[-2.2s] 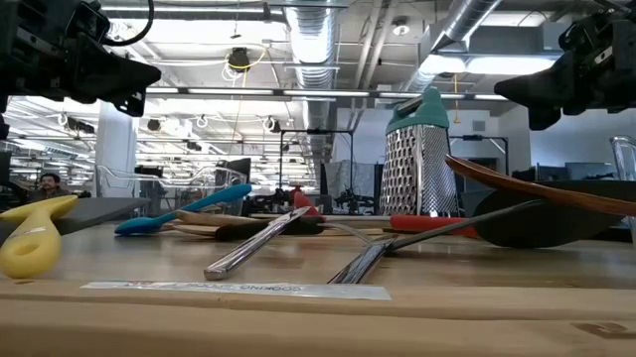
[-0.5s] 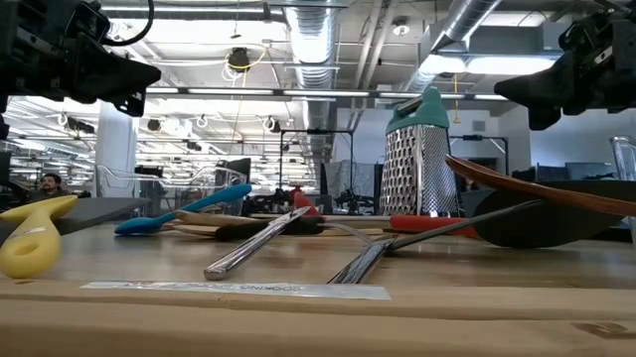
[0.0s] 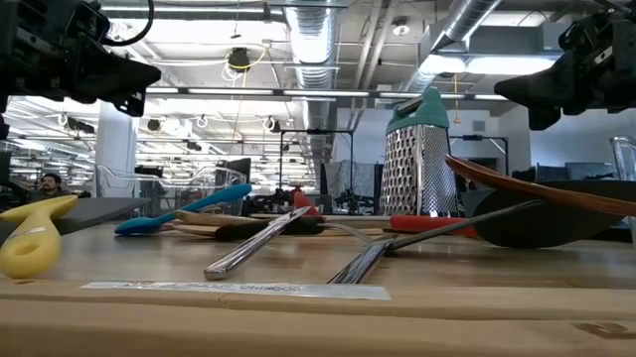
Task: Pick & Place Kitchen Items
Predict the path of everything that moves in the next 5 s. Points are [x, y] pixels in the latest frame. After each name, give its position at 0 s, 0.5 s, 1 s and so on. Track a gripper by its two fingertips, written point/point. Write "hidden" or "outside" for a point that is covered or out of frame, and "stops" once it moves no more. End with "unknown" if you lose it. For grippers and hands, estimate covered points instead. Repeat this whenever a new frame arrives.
robot's left gripper: [158, 75]/[157, 74] [158, 74]/[157, 73] [159, 69]/[158, 68] [160, 43]/[159, 42] [160, 43]/[159, 42] [160, 41]/[159, 40] stops
robot's right gripper: [495, 90]/[495, 90] [495, 90]/[495, 90] [495, 90]/[495, 90] [495, 90]/[495, 90] [495, 90]/[495, 90] [495, 85]/[495, 85] [494, 67]/[494, 67] [457, 61]/[457, 61] [400, 49]/[400, 49] [377, 104]/[377, 104] [393, 154]/[393, 154]

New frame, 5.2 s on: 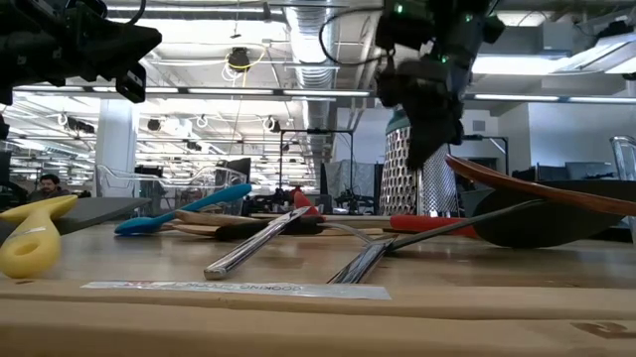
red slotted spoon: [388, 220] [388, 220] [380, 221] [373, 221] [378, 222] [378, 222] [378, 222] [377, 219] [373, 202] [380, 93] [399, 46]
blue silicone spoon: [183, 210] [183, 210] [171, 209] [159, 207] [159, 207] [159, 207] [159, 207] [157, 208] [147, 212] stops
light wooden spatula: [235, 221] [235, 221] [224, 221] [214, 220] [214, 220] [214, 220] [214, 220] [211, 221] [197, 224] stops
robot's left gripper: [159, 37]/[159, 36] [159, 37]/[159, 36] [159, 38]/[159, 37] [159, 38]/[159, 37] [159, 38]/[159, 37] [159, 38]/[159, 38] [159, 39]/[159, 38] [165, 59]/[164, 58] stops
robot's right gripper: [411, 172]/[411, 172] [412, 185]/[414, 186] [418, 230]/[427, 232] [410, 204]/[420, 209] [377, 184]/[385, 195] [379, 190]/[386, 198] [402, 244]/[407, 245] [403, 242]/[405, 242] [400, 215]/[402, 216] [390, 100]/[391, 104] [420, 75]/[420, 78]

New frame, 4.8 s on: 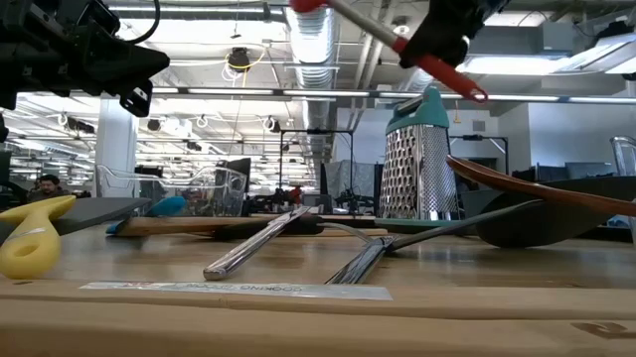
red slotted spoon: [388, 40] [417, 56] [410, 43] [405, 35] [405, 35] [405, 35] [400, 28] [385, 16] [377, 12] stops
robot's left gripper: [167, 61]/[166, 60] [167, 60]/[166, 59] [169, 37]/[168, 36] [192, 45]/[191, 44] [229, 53]/[223, 42] [279, 41]/[279, 24] [332, 12]/outside outside outside outside outside
robot's right gripper: [401, 59]/[401, 63] [423, 73]/[424, 77] [414, 66]/[414, 69] [410, 57]/[410, 61] [410, 57]/[410, 61] [410, 57]/[410, 61] [408, 54]/[408, 58] [379, 45]/[379, 49] [372, 30]/[373, 34] stops

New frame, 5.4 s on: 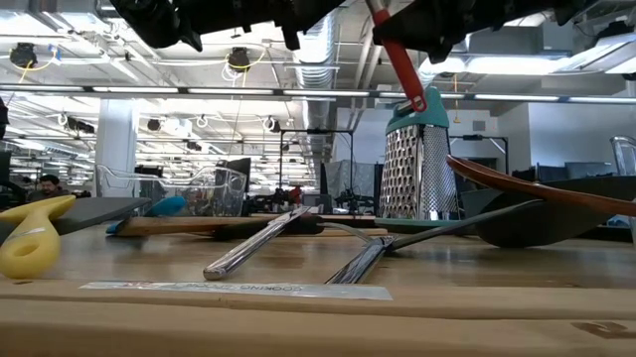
red slotted spoon: [378, 13] [377, 14] [377, 16] [377, 17] [377, 19] [377, 21] [375, 30] [361, 44] [268, 53] [209, 72] [197, 125]
robot's left gripper: outside outside outside outside outside outside outside [357, 11]/[358, 10] [262, 28]/[263, 28] [219, 65]/[220, 66] [217, 125]/[217, 126]
robot's right gripper: [373, 34]/[373, 38] [372, 37]/[373, 40] [373, 38]/[373, 42] [373, 39]/[373, 43] [373, 40]/[373, 44] [373, 36]/[375, 52] [395, 43]/[394, 60] [421, 71]/[419, 87] [415, 78]/[416, 92] [410, 87]/[413, 99] [410, 88]/[414, 100]

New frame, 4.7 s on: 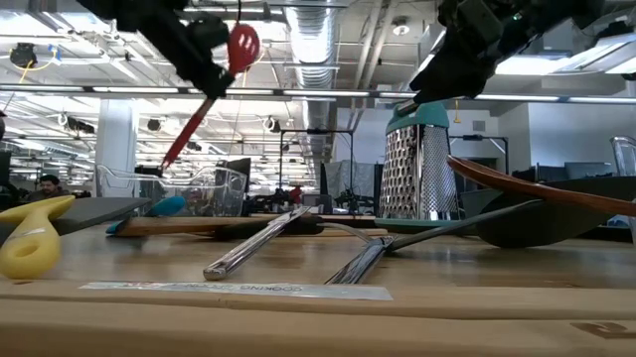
red slotted spoon: [210, 99] [189, 142] [176, 151] [173, 186] [181, 188] stops
robot's left gripper: [221, 95]/[222, 96] [200, 139]/[200, 139] [189, 148]/[189, 149] [201, 180]/[201, 181] [206, 180]/[211, 183] [215, 129]/[222, 131] [225, 70]/[230, 68] [243, 46]/[244, 45] [245, 27]/[245, 26] outside [224, 10]/[223, 10]

